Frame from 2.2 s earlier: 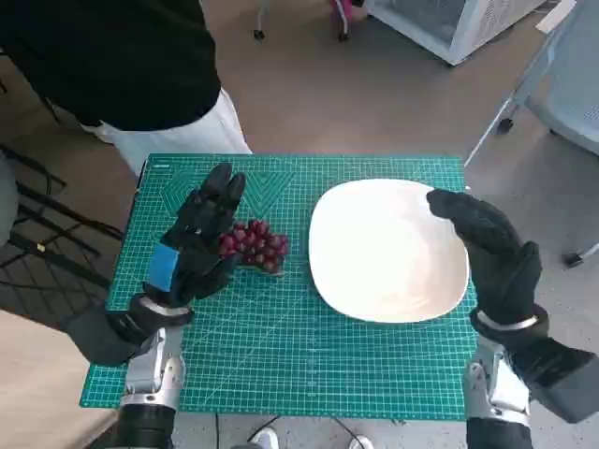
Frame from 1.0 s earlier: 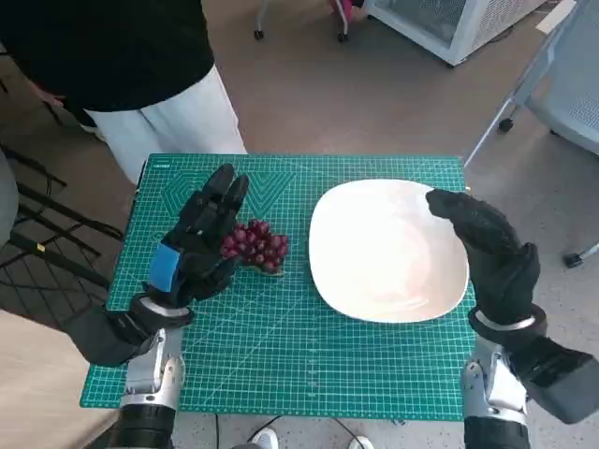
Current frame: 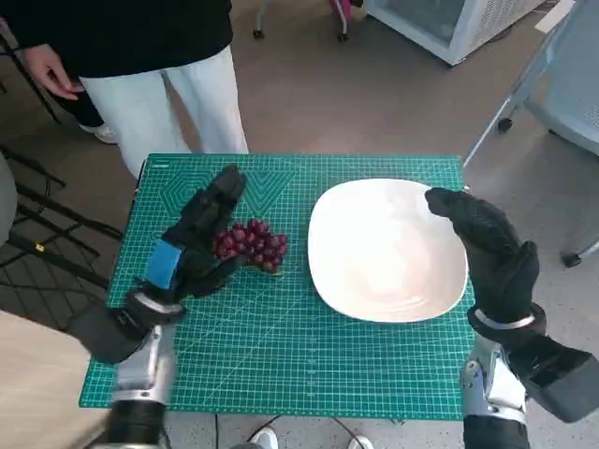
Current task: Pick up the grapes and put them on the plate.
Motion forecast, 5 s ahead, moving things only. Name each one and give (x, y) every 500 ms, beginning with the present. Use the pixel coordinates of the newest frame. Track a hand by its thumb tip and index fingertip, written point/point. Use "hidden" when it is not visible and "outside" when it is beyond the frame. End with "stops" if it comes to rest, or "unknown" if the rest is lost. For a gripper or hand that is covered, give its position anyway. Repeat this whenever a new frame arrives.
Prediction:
left black-gloved robot hand: (243, 258)/(241, 174) (244, 261)/(240, 171) (244, 265)/(247, 175) (248, 268)/(258, 183) (250, 268)/(262, 191) (251, 268)/(262, 204) (251, 268)/(265, 206) (252, 268)/(266, 207) (251, 263)/(266, 210) (249, 258)/(266, 215) (248, 257)/(265, 215)

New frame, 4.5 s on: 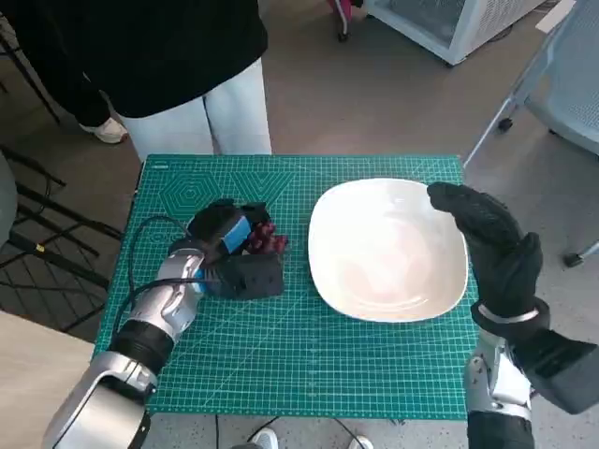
bunch of red grapes: (245, 246) (244, 246) (243, 245) (242, 244) (245, 231) (247, 215) (251, 200) (298, 212) (349, 225) (402, 238) (402, 237)
left black-gloved robot hand: (249, 258)/(266, 215) (248, 257)/(265, 215) (247, 256)/(264, 214) (246, 255)/(262, 215) (244, 243)/(267, 203) (241, 229)/(269, 187) (241, 216)/(275, 173) (289, 227)/(323, 183) (340, 238)/(378, 195) (393, 248)/(437, 209) (393, 247)/(438, 207)
right black-gloved robot hand: (533, 235)/(431, 190) (532, 235)/(431, 189) (532, 235)/(431, 189) (532, 234)/(431, 188) (532, 232)/(431, 187) (534, 232)/(431, 185) (536, 231)/(432, 183) (542, 230)/(436, 181) (557, 236)/(447, 182) (577, 245)/(463, 184) (583, 253)/(468, 188)

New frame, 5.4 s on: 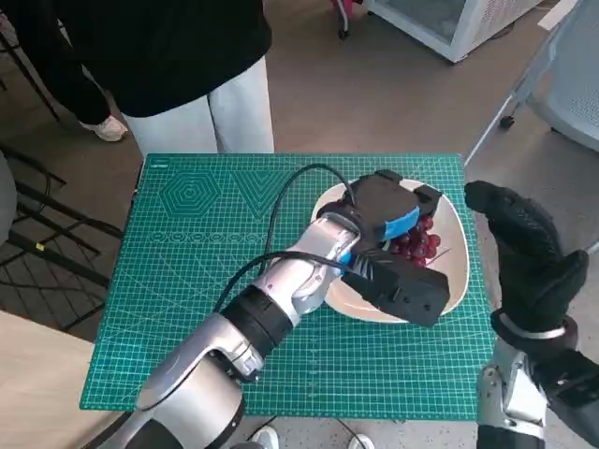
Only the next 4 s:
bunch of red grapes: (398, 235) (387, 252) (385, 255) stops
left black-gloved robot hand: (389, 245)/(434, 206) (389, 256)/(433, 205) (359, 234)/(388, 172) (327, 210)/(340, 136) (293, 207)/(300, 131) (259, 221)/(268, 151) (229, 234)/(239, 169) (227, 237)/(237, 172) (226, 238)/(236, 175)
right black-gloved robot hand: (582, 253)/(469, 189) (575, 252)/(463, 189) (571, 251)/(459, 189) (567, 251)/(456, 189) (563, 250)/(454, 189) (558, 250)/(451, 190) (554, 248)/(449, 190) (552, 239)/(447, 185) (548, 237)/(444, 185)

